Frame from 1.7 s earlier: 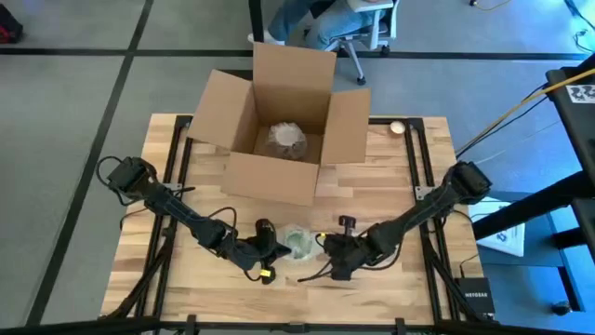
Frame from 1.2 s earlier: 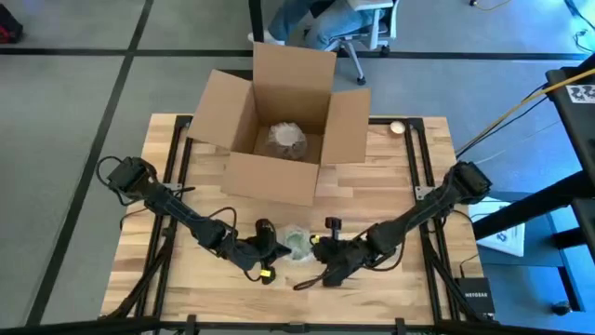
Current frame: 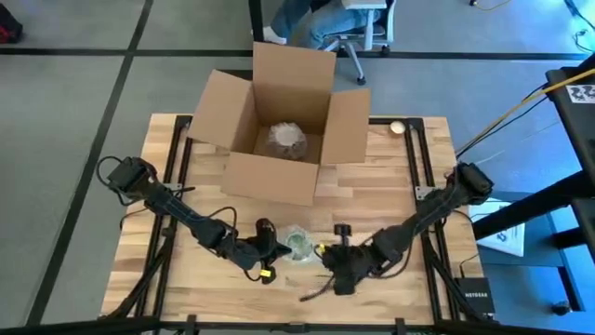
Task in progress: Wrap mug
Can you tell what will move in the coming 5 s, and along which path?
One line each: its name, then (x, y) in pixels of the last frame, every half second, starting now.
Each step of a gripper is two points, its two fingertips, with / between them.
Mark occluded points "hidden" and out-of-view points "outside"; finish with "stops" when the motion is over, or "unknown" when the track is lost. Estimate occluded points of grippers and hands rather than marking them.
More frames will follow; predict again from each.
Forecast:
left gripper: (292, 249)/(291, 252) (292, 250)/(291, 253) (292, 250)/(291, 253) (292, 249)/(292, 252) (280, 241)/(280, 246) (261, 230)/(262, 237) (286, 235)/(286, 239) (296, 247)/(295, 251) (293, 251)/(292, 253) (282, 248)/(281, 250) (279, 247)/(278, 249)
right gripper: (320, 248)/(323, 260) (318, 248)/(318, 256) (304, 247)/(304, 250) (298, 243)/(299, 246) (296, 241)/(297, 245) (297, 241)/(297, 245) (297, 242)/(298, 246) (299, 244)/(301, 249) (299, 242)/(301, 249) stops

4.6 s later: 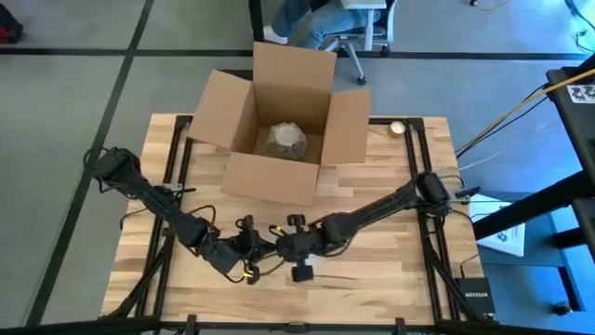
light green mug: (306, 250) (305, 250) (305, 250) (303, 249) (300, 248) (308, 251) (318, 257) (300, 223) (292, 115) (295, 116) (294, 128)
clear bubble wrap: (306, 251) (305, 250) (304, 250) (301, 247) (298, 244) (306, 245) (316, 250) (302, 213) (298, 111) (298, 111) (294, 123)
left gripper: (280, 247)/(279, 249) (278, 247)/(277, 249) (277, 247)/(276, 249) (276, 247)/(275, 250) (275, 248)/(274, 250) (275, 250)/(274, 253) (270, 258)/(269, 261) (267, 260)/(266, 263) (270, 255)/(269, 258) stops
right gripper: (294, 241)/(297, 250) (298, 240)/(301, 251) (302, 239)/(305, 252) (301, 238)/(304, 255) (298, 240)/(302, 257) (305, 248)/(306, 255) (317, 254)/(318, 262) (308, 220)/(307, 229) (297, 117)/(295, 125) (294, 117)/(292, 125) (292, 125)/(289, 134)

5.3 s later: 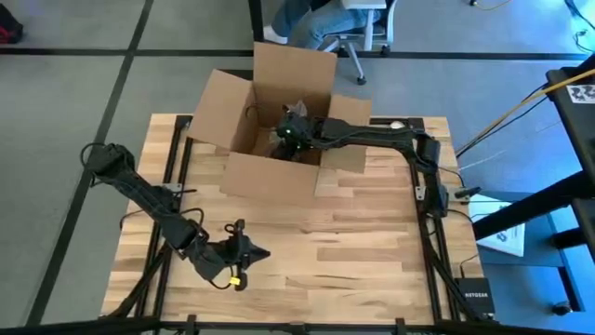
left gripper: (271, 252)/(270, 255) (271, 252)/(270, 255) (258, 248)/(257, 251) (243, 235)/(242, 238) (240, 220)/(239, 223) (241, 216)/(241, 219) (244, 205)/(243, 208) (230, 207)/(229, 210) (228, 197)/(228, 200) (227, 194)/(227, 196) (227, 194)/(227, 195)
right gripper: (291, 125)/(287, 137) (290, 114)/(286, 123) (328, 155)/(328, 172) (346, 195)/(346, 199) (351, 202)/(351, 204) (356, 205)/(356, 208) (365, 200)/(366, 203) (366, 196)/(367, 199) stops

